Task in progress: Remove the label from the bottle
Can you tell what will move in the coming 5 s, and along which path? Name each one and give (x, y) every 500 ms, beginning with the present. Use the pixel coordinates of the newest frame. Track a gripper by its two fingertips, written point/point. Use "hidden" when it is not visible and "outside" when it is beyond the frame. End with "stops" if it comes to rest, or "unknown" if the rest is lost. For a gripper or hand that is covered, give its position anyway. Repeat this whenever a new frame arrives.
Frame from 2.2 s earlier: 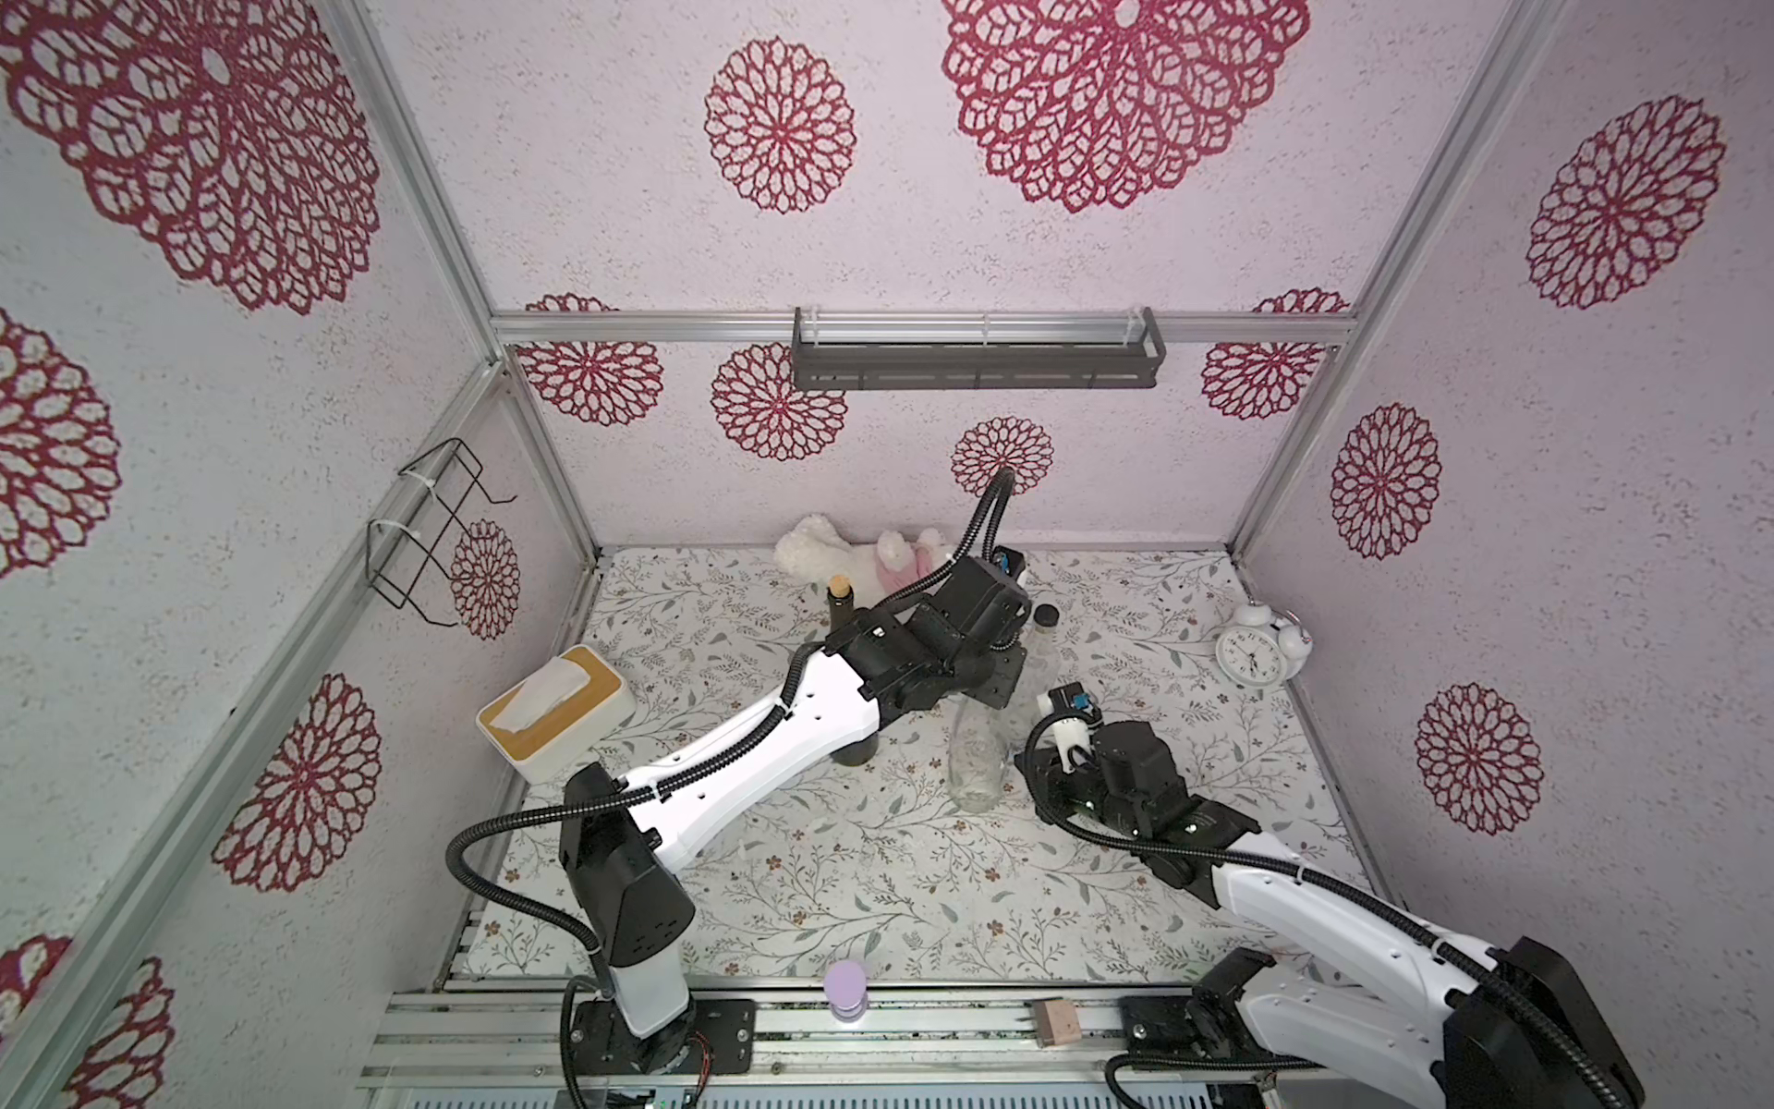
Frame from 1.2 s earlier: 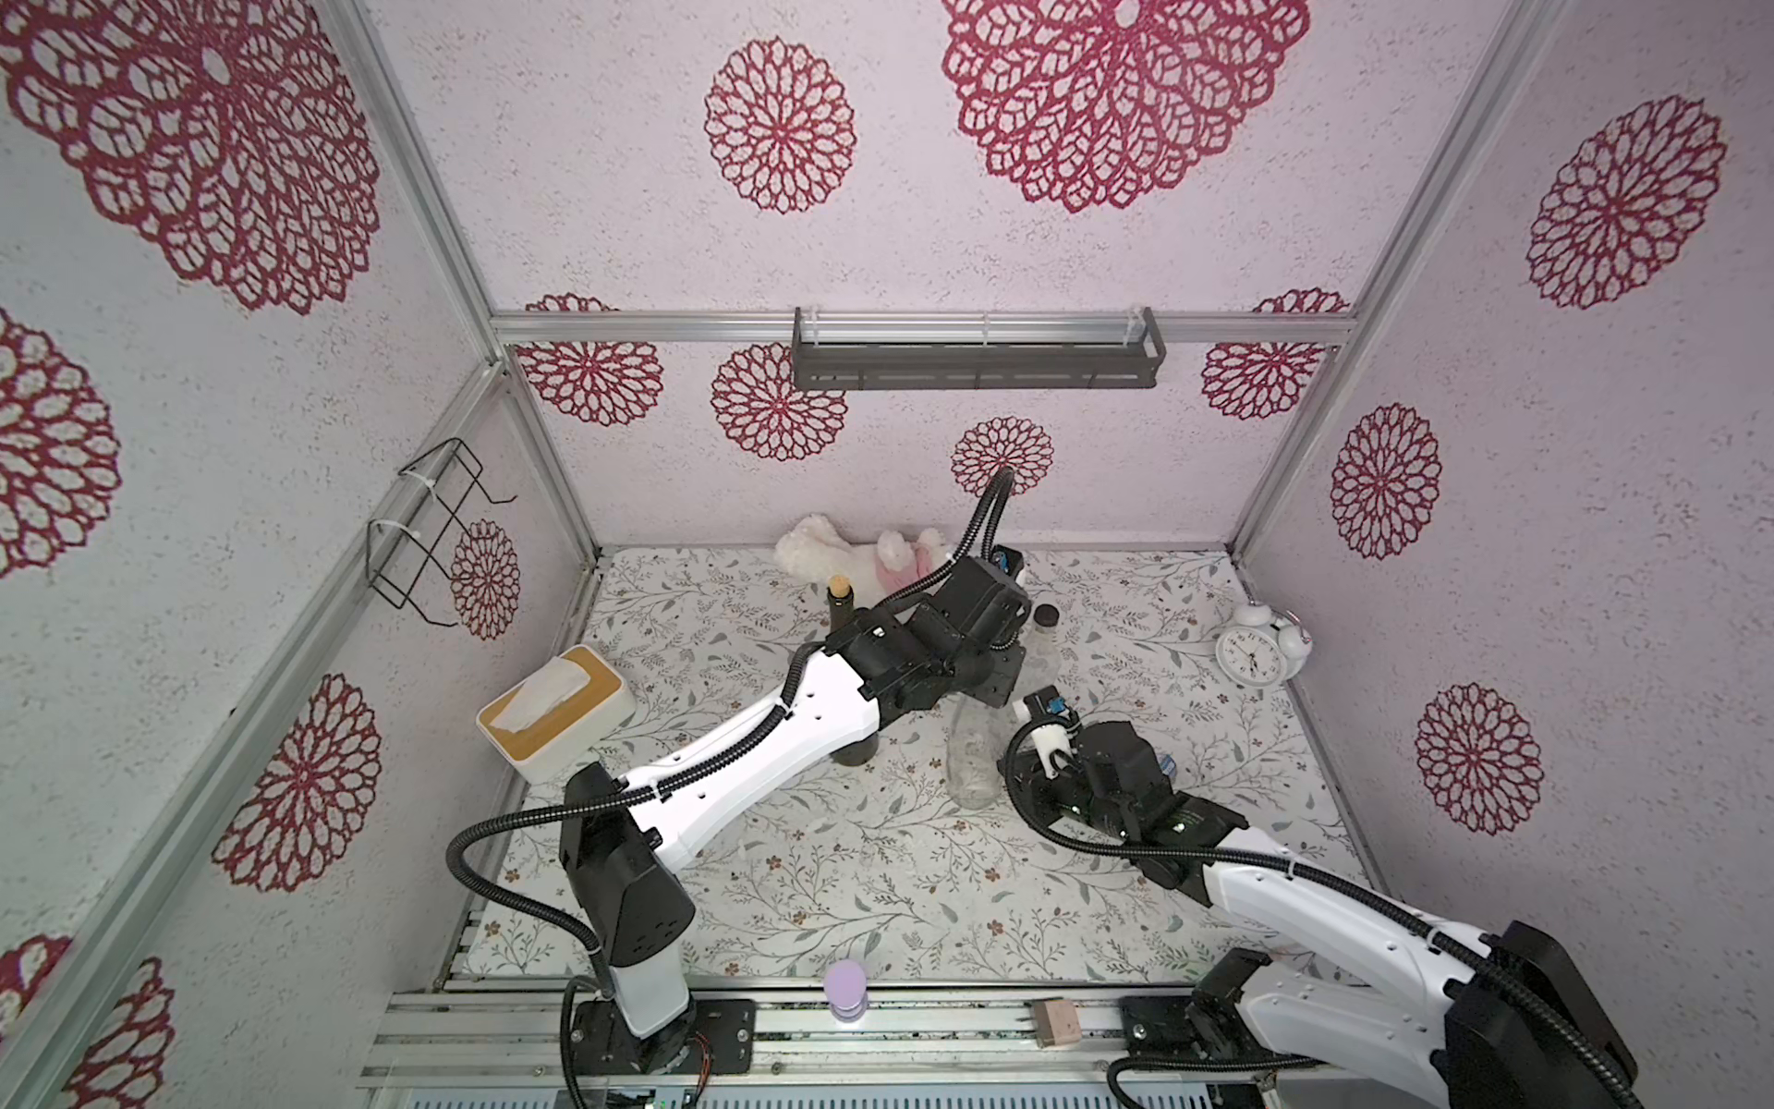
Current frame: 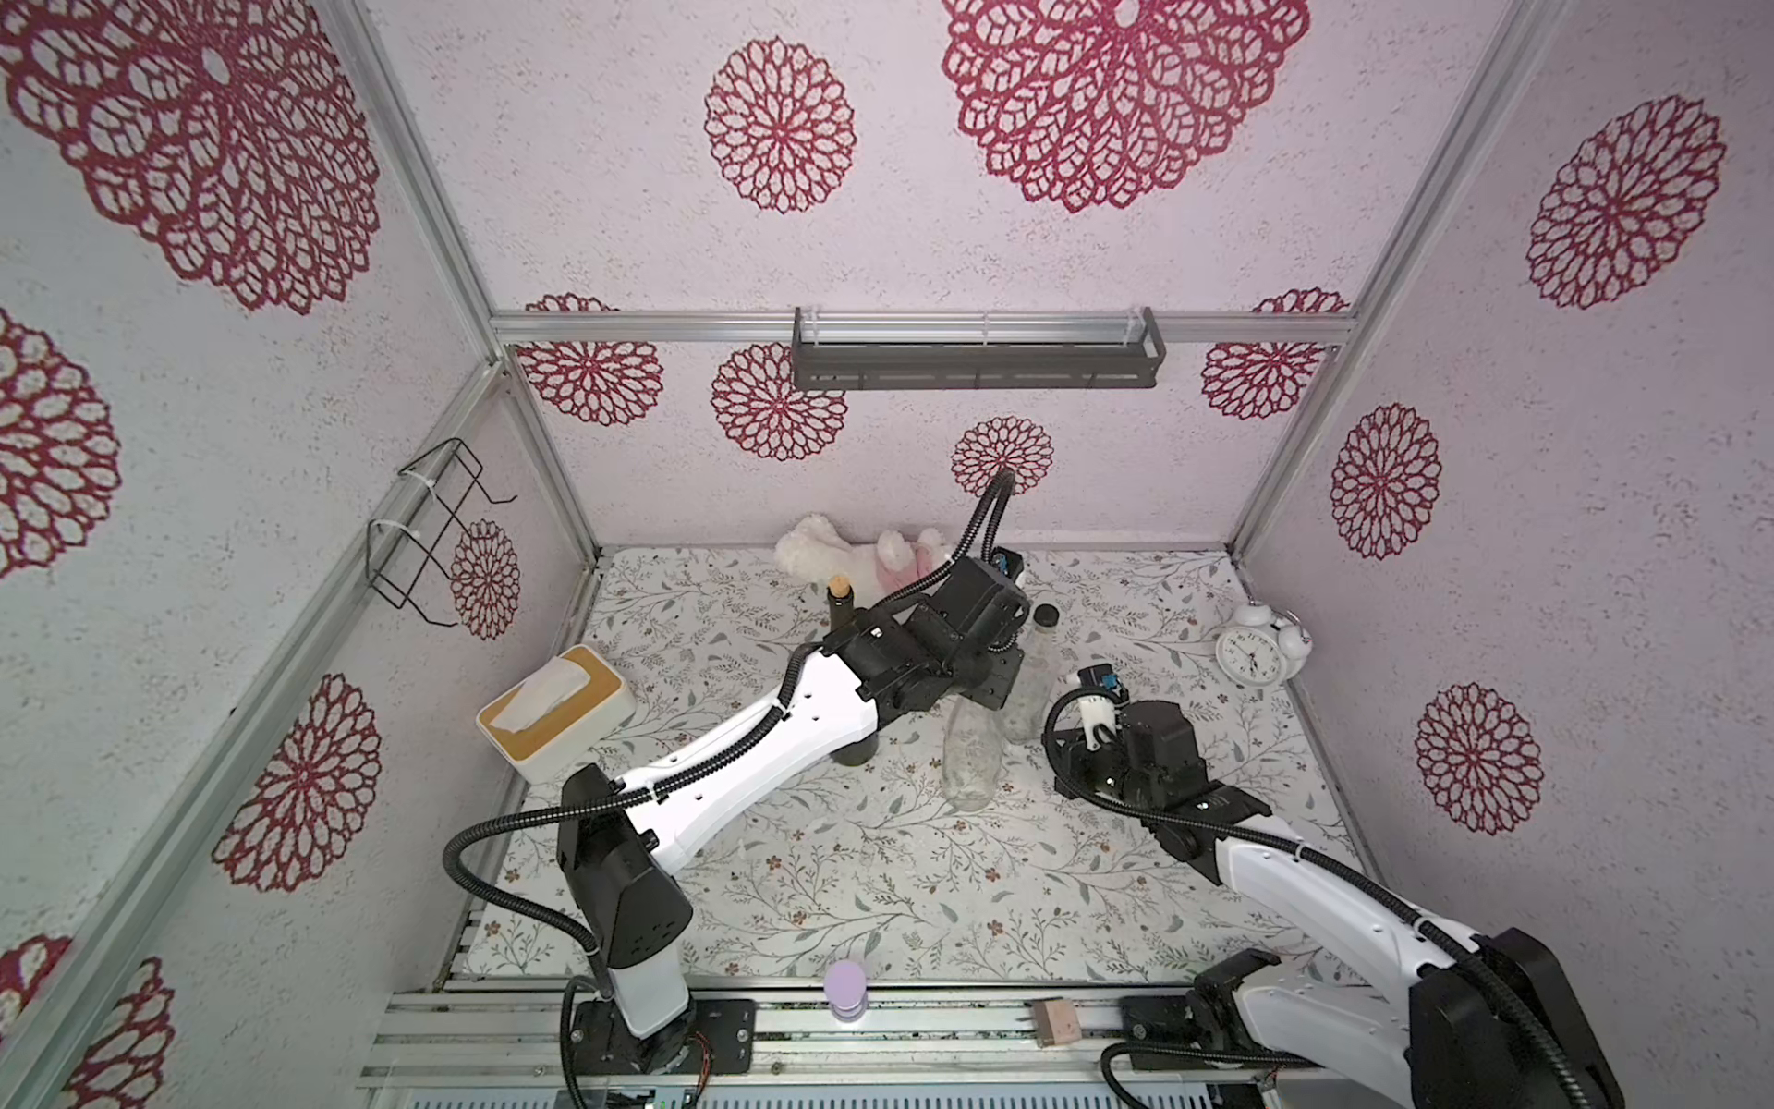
clear glass bottle with cork: (973, 735) (973, 735) (973, 735) (973, 735) (973, 735) (973, 735) (963, 725) (946, 710) (936, 684) stops
robot's left gripper: (981, 658)/(1005, 668) (980, 659)/(1003, 670) (980, 658)/(1003, 670) (979, 658)/(1003, 670) (980, 658)/(1003, 669) (980, 657)/(1003, 669) (977, 656)/(1000, 667) (957, 635)/(980, 646) (943, 603)/(965, 613) (939, 586)/(978, 602) (925, 550)/(997, 577)
robot's right gripper: (1043, 738)/(1046, 738) (1042, 740)/(1067, 731) (1014, 761)/(1035, 749) (1006, 756)/(1020, 746) (1019, 743)/(1021, 742) (1020, 717)/(1022, 717) (1035, 718)/(1037, 718) (1066, 742)/(1069, 742) (1100, 774)/(1103, 775) (1110, 778)/(1113, 779) (1117, 782)/(1121, 782)

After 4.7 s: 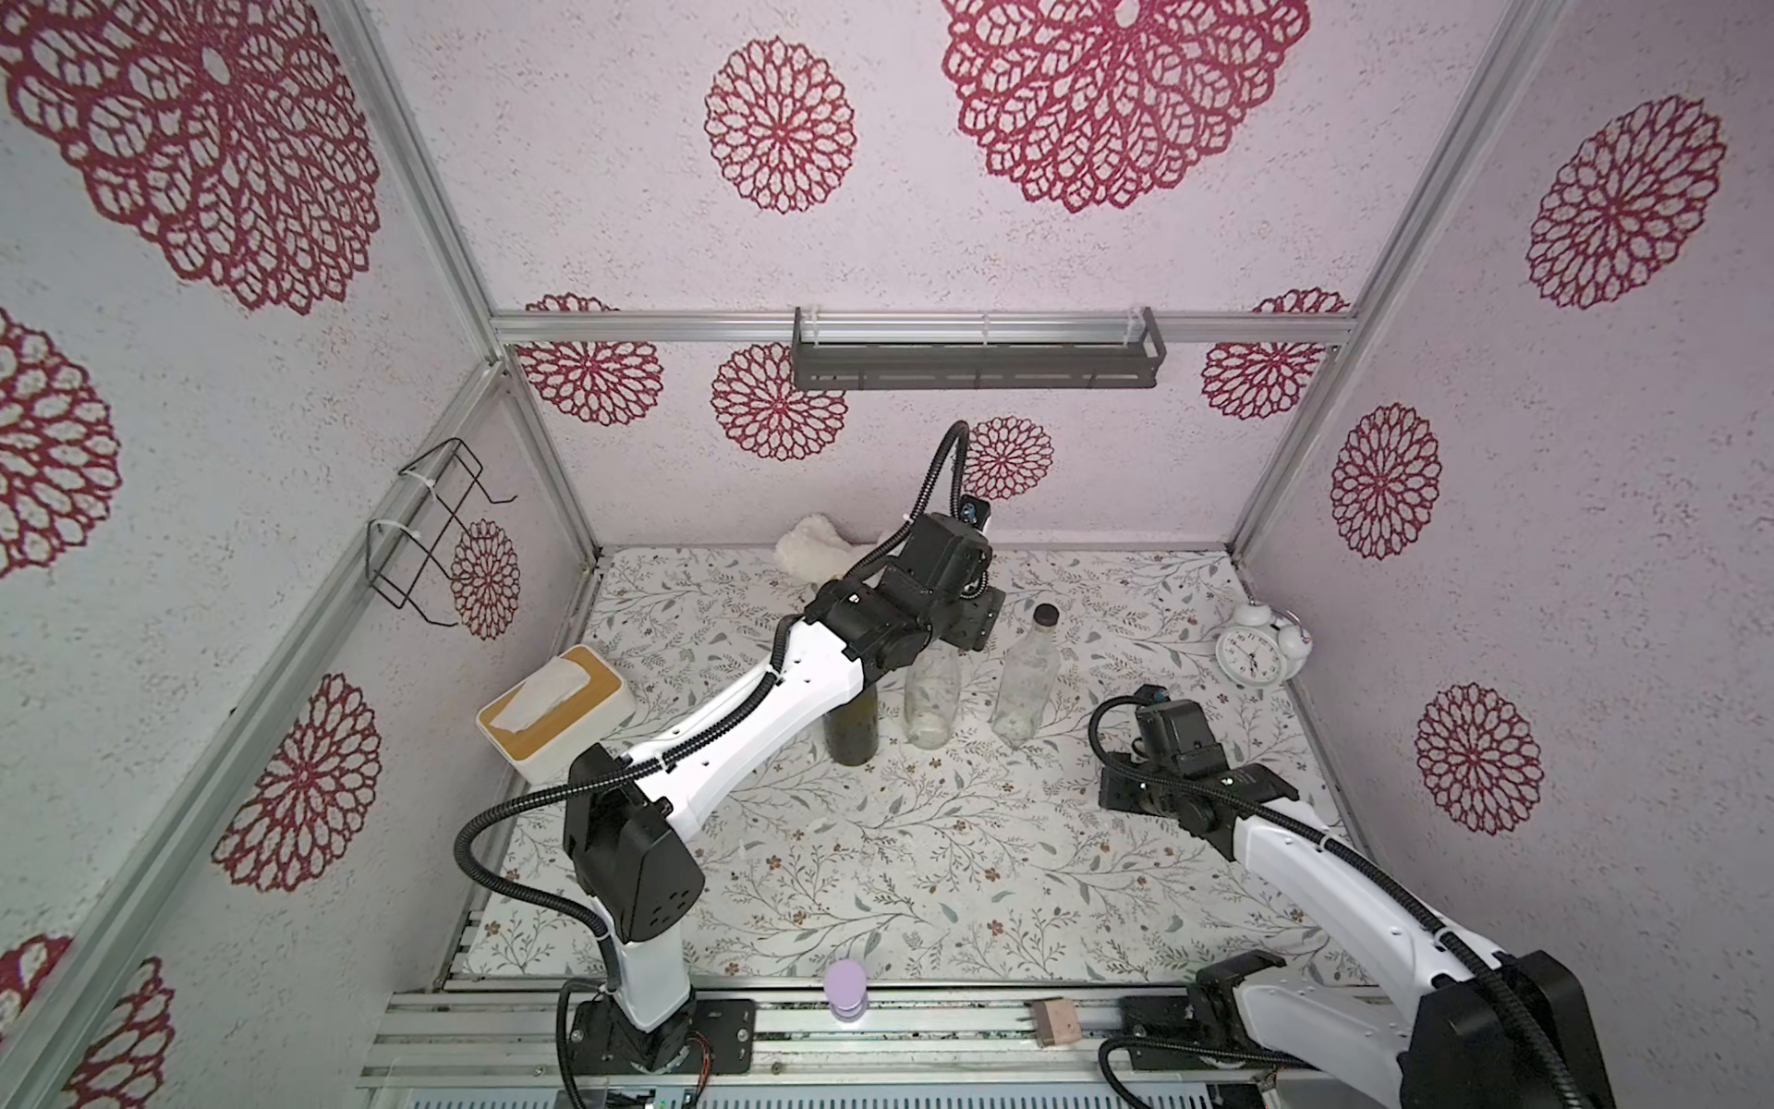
robot's left gripper: (932, 578)/(988, 600) (911, 527)/(992, 556) (856, 562)/(943, 590) (839, 579)/(927, 603) (830, 582)/(917, 604) (759, 596)/(846, 609) (758, 615)/(839, 630) (789, 622)/(864, 643) (803, 600)/(863, 616) (829, 594)/(861, 604) (831, 599)/(852, 605)
robot's right gripper: (1112, 778)/(1115, 779) (1127, 796)/(1130, 797) (1113, 815)/(1116, 815) (1097, 809)/(1114, 811) (1099, 800)/(1137, 807) (1090, 774)/(1146, 787) (1065, 739)/(1120, 744) (1025, 717)/(1074, 710) stops

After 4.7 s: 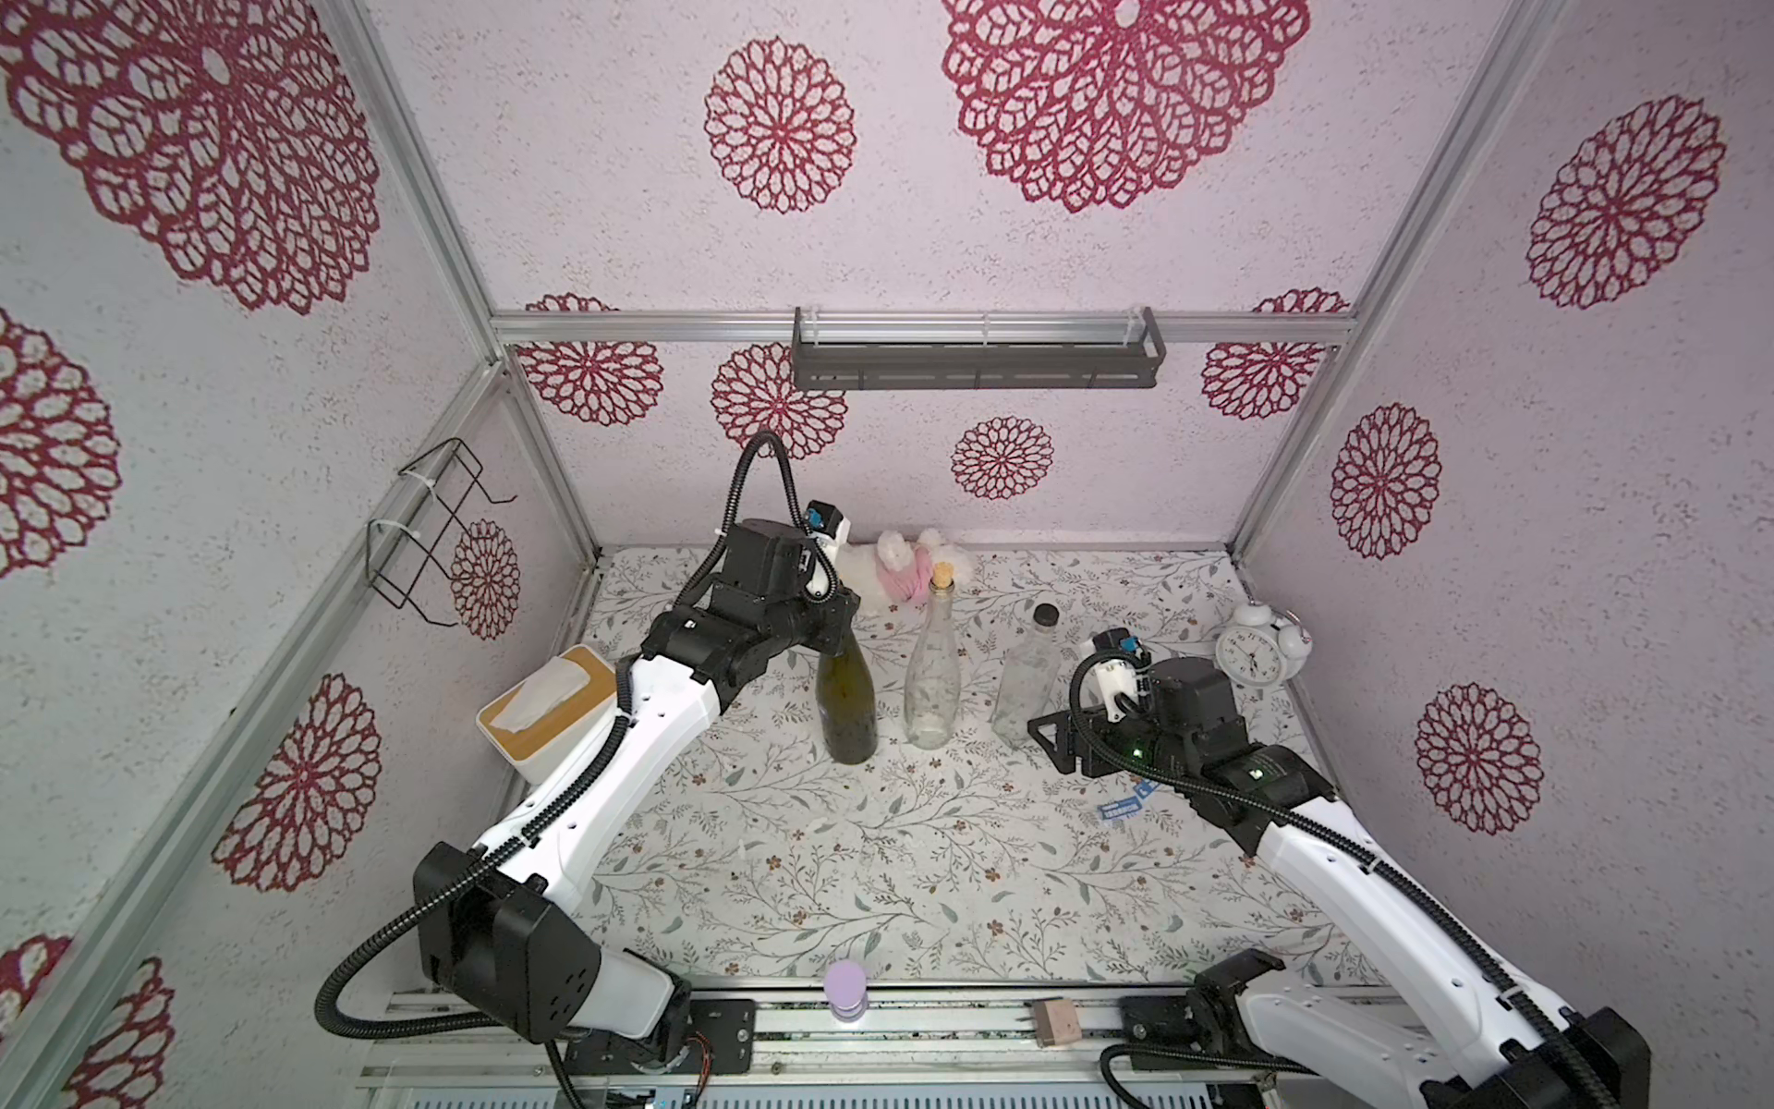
dark green wine bottle: (845, 685) (845, 695) (845, 704) (870, 724) stops
blue label: hidden hidden (823, 735) hidden hidden hidden (856, 760) stops
robot's left gripper: (835, 595)/(857, 603) (830, 603)/(853, 610) (834, 615)/(860, 618) (845, 653)/(872, 651) (847, 663)/(875, 659) (843, 655)/(910, 646) (838, 637)/(926, 658) (828, 654)/(897, 697) (838, 662)/(895, 705) (848, 648)/(889, 675) (869, 648)/(890, 663)
robot's right gripper: (1030, 726)/(1078, 716) (1031, 723)/(1078, 714) (1023, 722)/(1068, 711) (1006, 725)/(1047, 712) (998, 728)/(1038, 715) (998, 728)/(1038, 715) (1002, 724)/(1049, 706) (964, 755)/(1016, 731) (951, 763)/(1006, 741) (965, 749)/(1021, 733) (970, 743)/(1024, 728)

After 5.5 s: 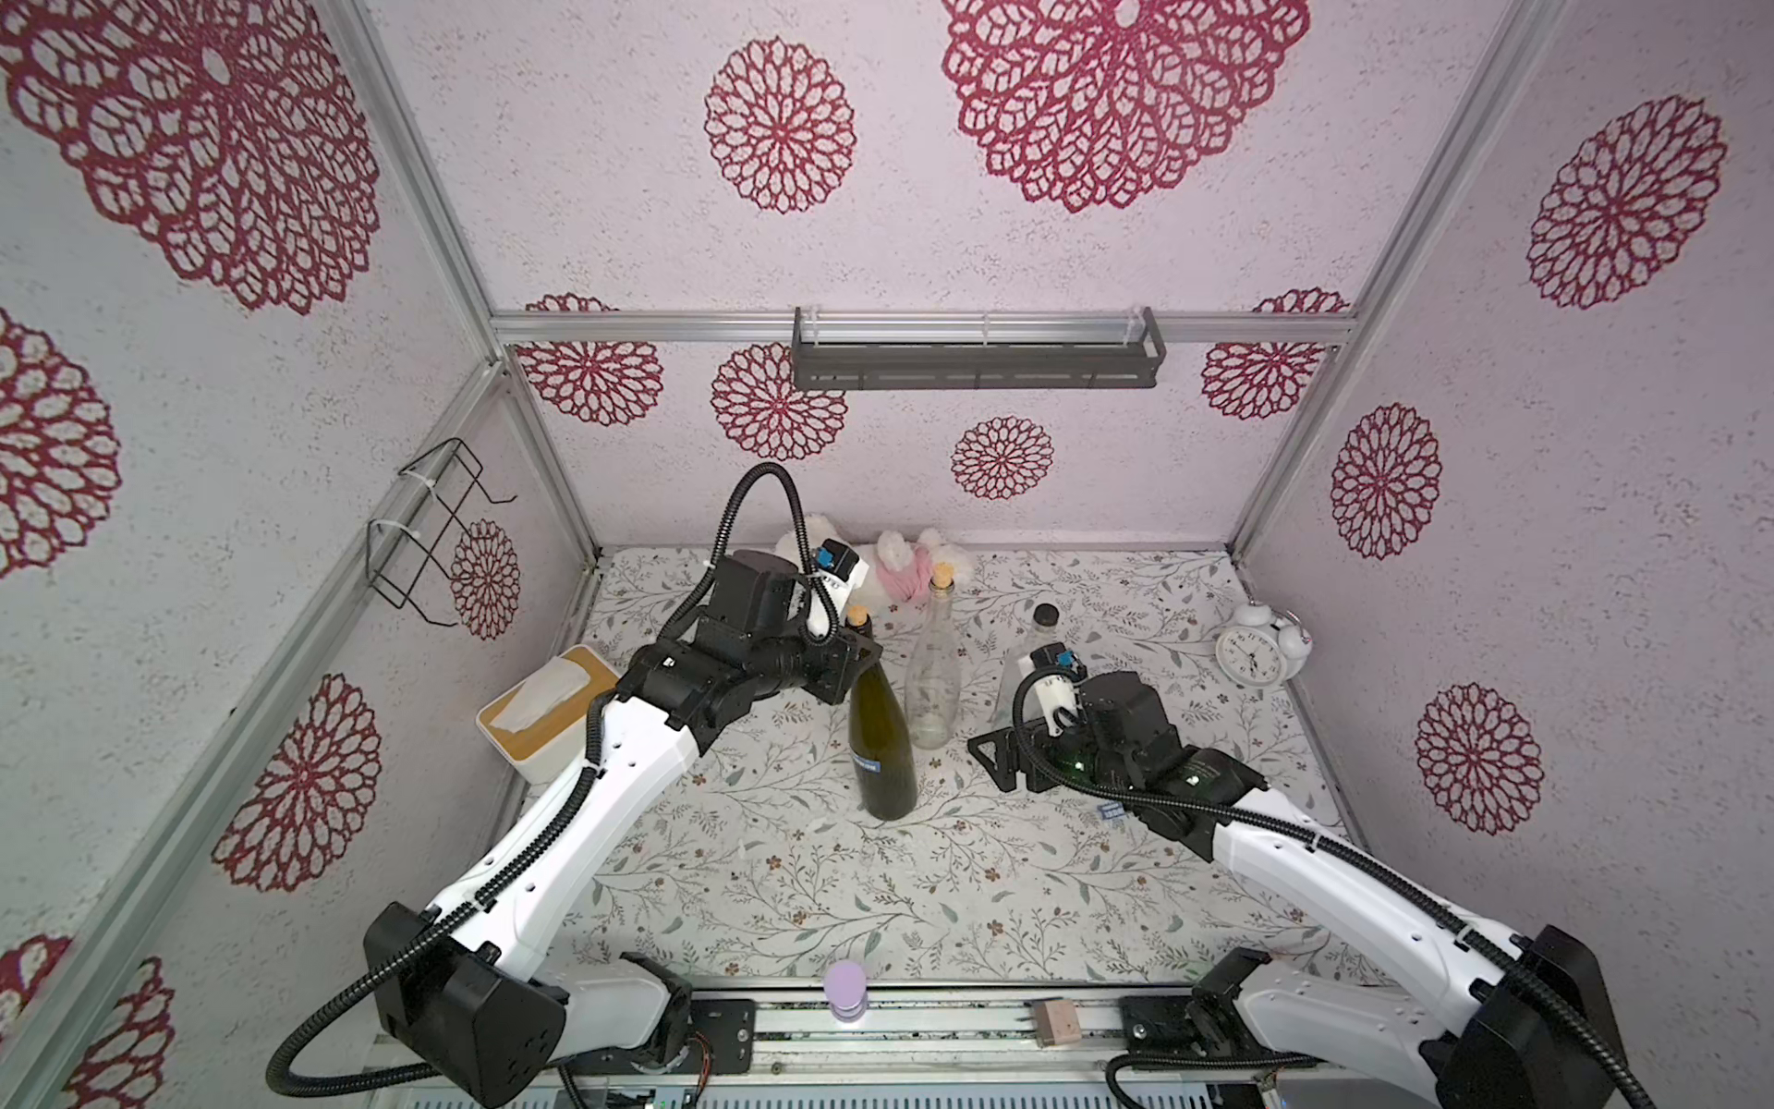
dark green wine bottle: (879, 729) (853, 711) (877, 728) (879, 732) (881, 732) (882, 732) (882, 732) (882, 732) (882, 733) (884, 736) (834, 724)
robot's left gripper: (862, 642)/(880, 652) (830, 633)/(855, 635) (862, 666)/(887, 664) (850, 667)/(890, 658) (838, 656)/(926, 648) (817, 665)/(899, 692) (832, 670)/(889, 705) (852, 659)/(899, 691) (872, 658)/(904, 680) (874, 652)/(892, 663) (819, 652)/(843, 660)
robot's right gripper: (971, 744)/(1025, 728) (959, 740)/(1010, 717) (949, 734)/(995, 707) (949, 739)/(993, 711) (959, 739)/(1005, 711) (987, 733)/(1037, 709) (994, 730)/(1046, 713) (992, 724)/(1044, 711) (988, 724)/(1040, 712) (987, 726)/(1038, 713) (974, 730)/(1023, 709)

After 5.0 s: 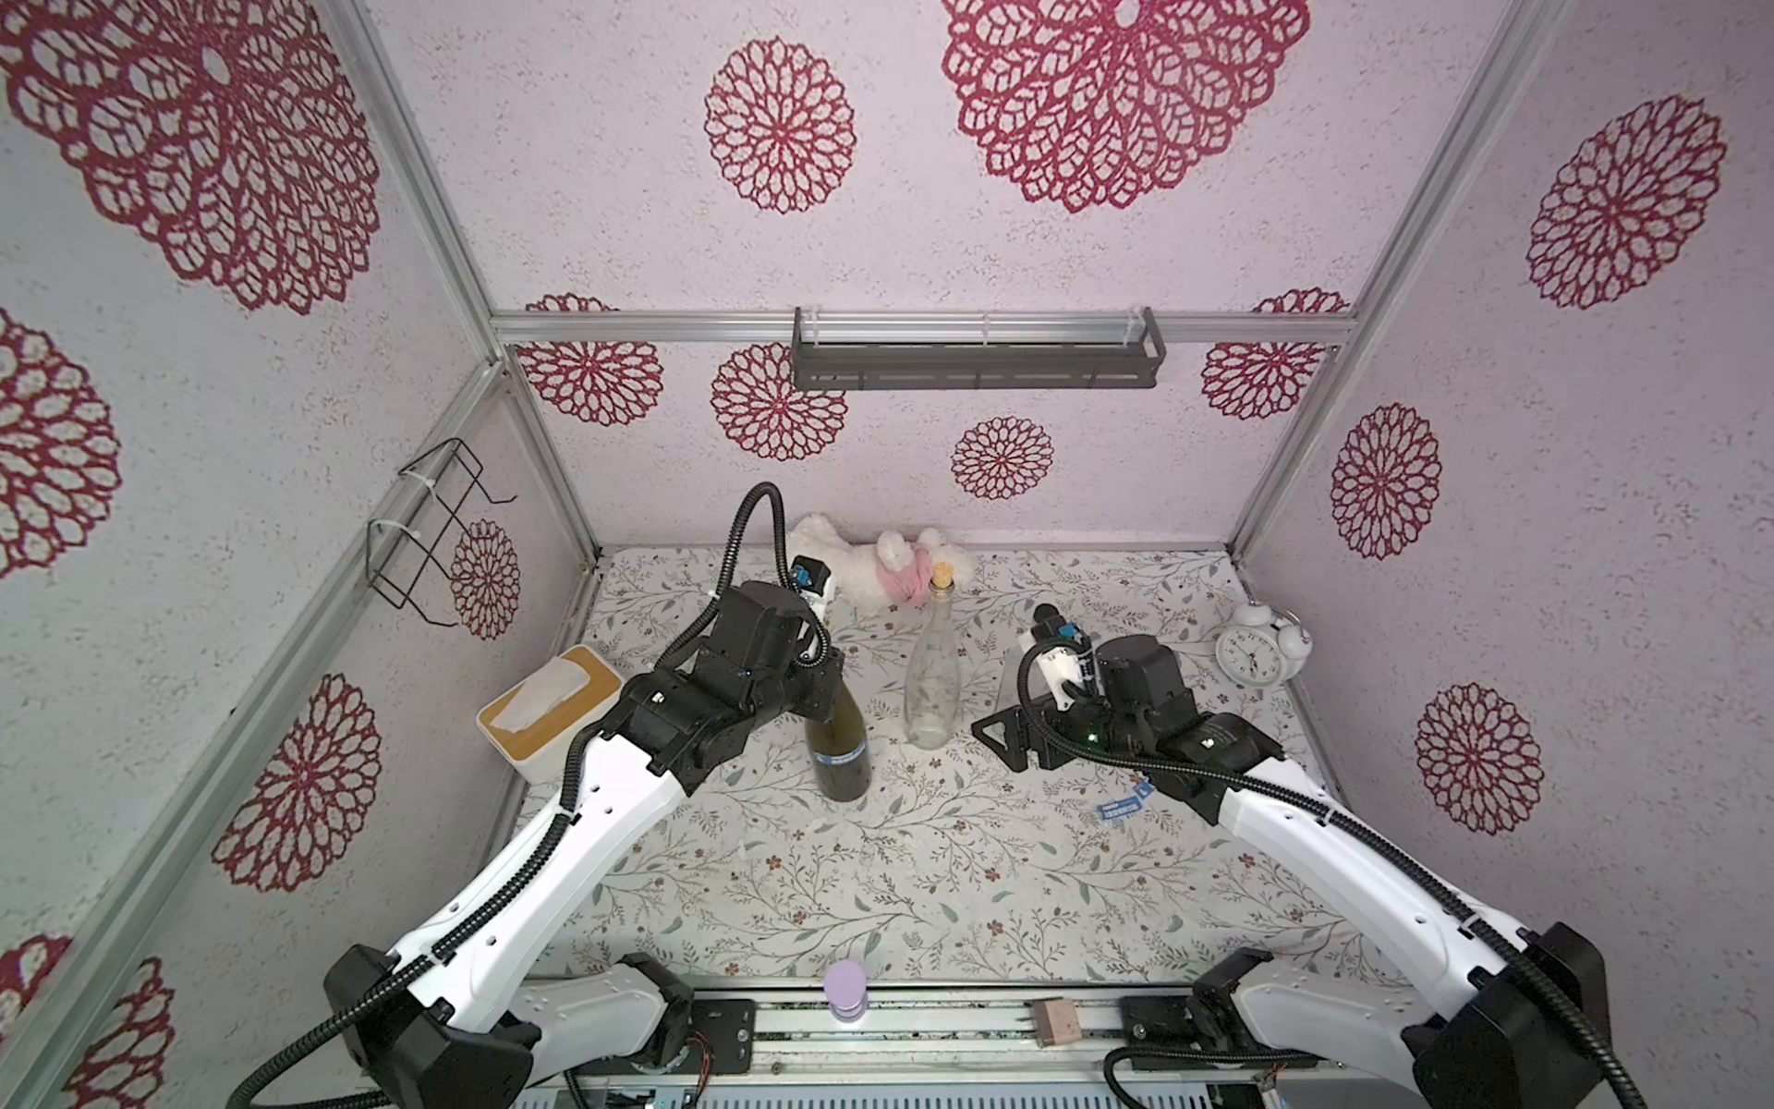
dark green wine bottle: (834, 724) (854, 730) stops
blue label: (840, 757) hidden hidden hidden (879, 771) (879, 771) (879, 771) (879, 771) (879, 771) (884, 765) (879, 754)
robot's left gripper: (820, 652)/(843, 660) (820, 652)/(848, 652) (849, 667)/(875, 665) (839, 666)/(886, 659) (825, 656)/(915, 660) (828, 671)/(901, 707) (837, 668)/(900, 702) (852, 661)/(905, 691) (866, 671)/(900, 690) (840, 664)/(865, 670) (836, 661)/(864, 663)
robot's right gripper: (974, 729)/(1024, 709) (942, 743)/(989, 713) (939, 748)/(983, 715) (941, 755)/(985, 722) (962, 741)/(1007, 713) (985, 742)/(1031, 723) (948, 771)/(996, 748) (933, 774)/(983, 750) (928, 763)/(978, 739) (919, 772)/(968, 745) (875, 784)/(919, 750)

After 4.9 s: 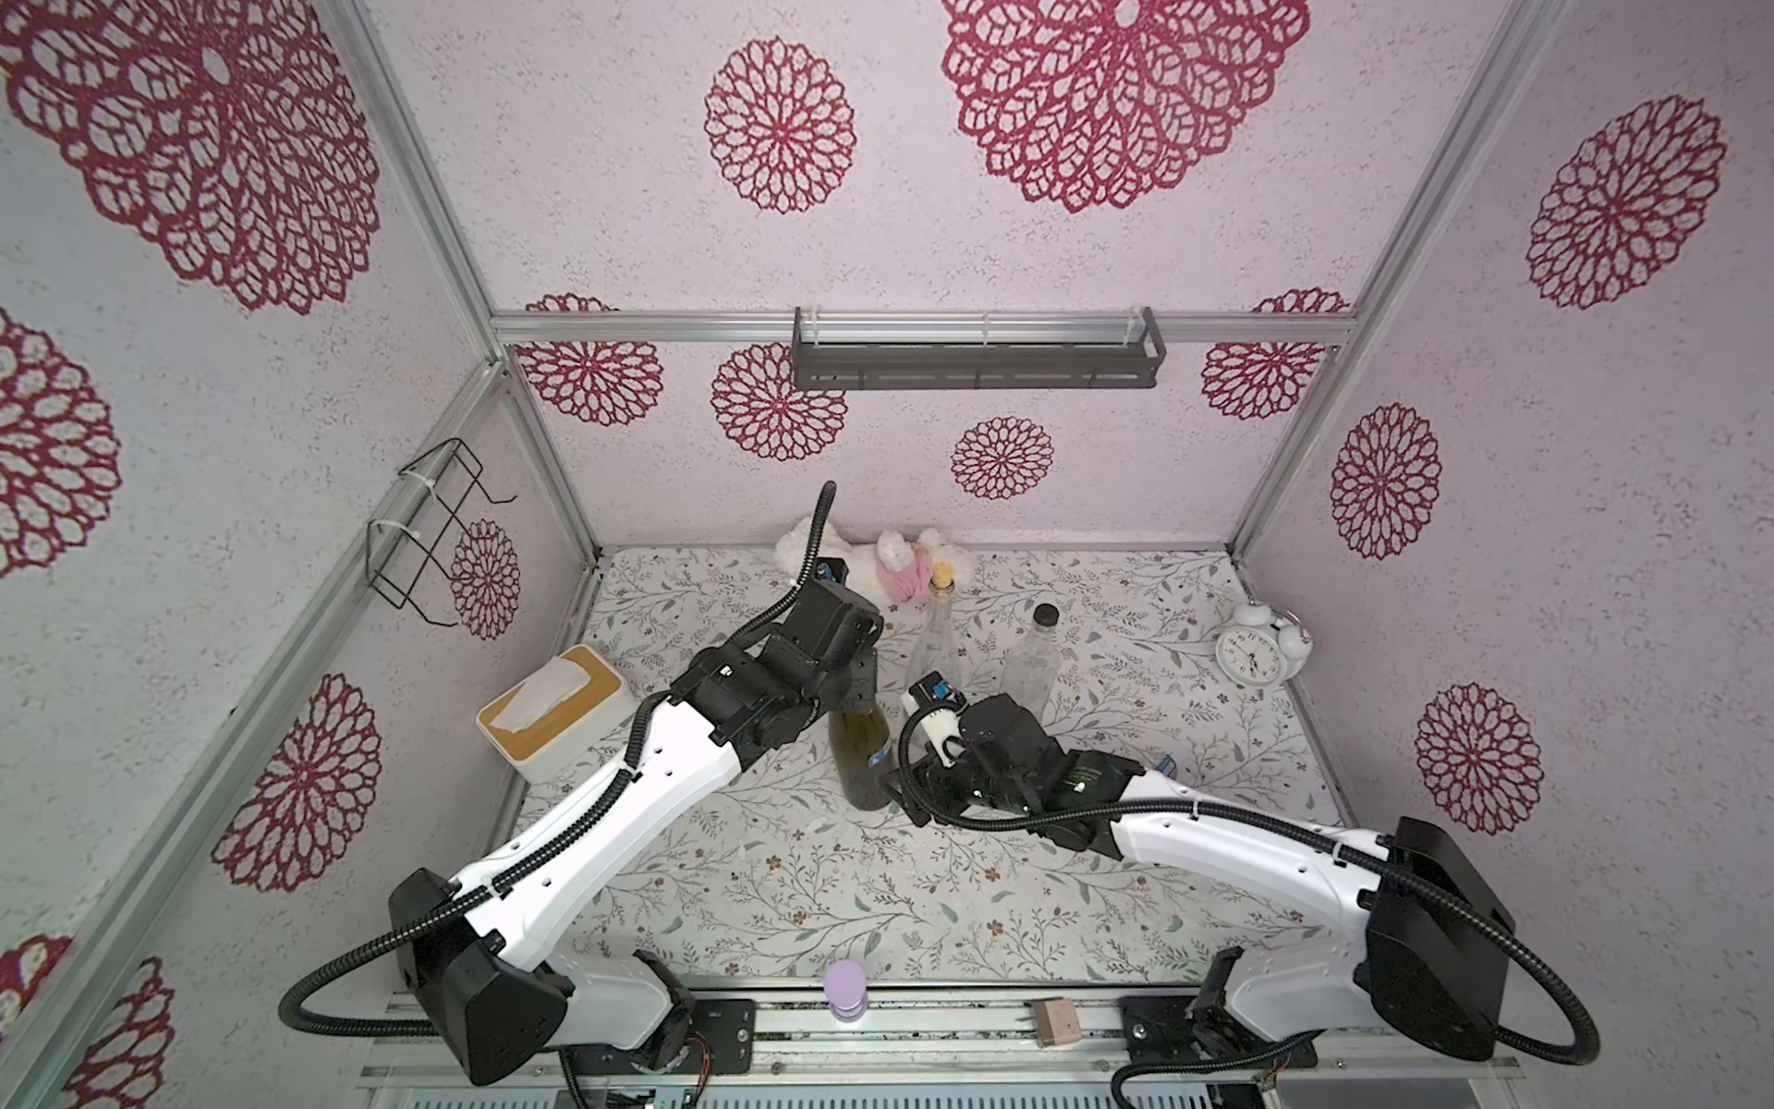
robot's right gripper: (881, 782)/(926, 749) (865, 768)/(905, 739) (869, 758)/(890, 743) (874, 755)/(891, 744) (899, 758)/(921, 746) (876, 749)/(892, 739) (865, 752)/(878, 745) (861, 754)/(874, 748) (865, 751)/(868, 750) (888, 756)/(891, 755) (898, 755)/(901, 754)

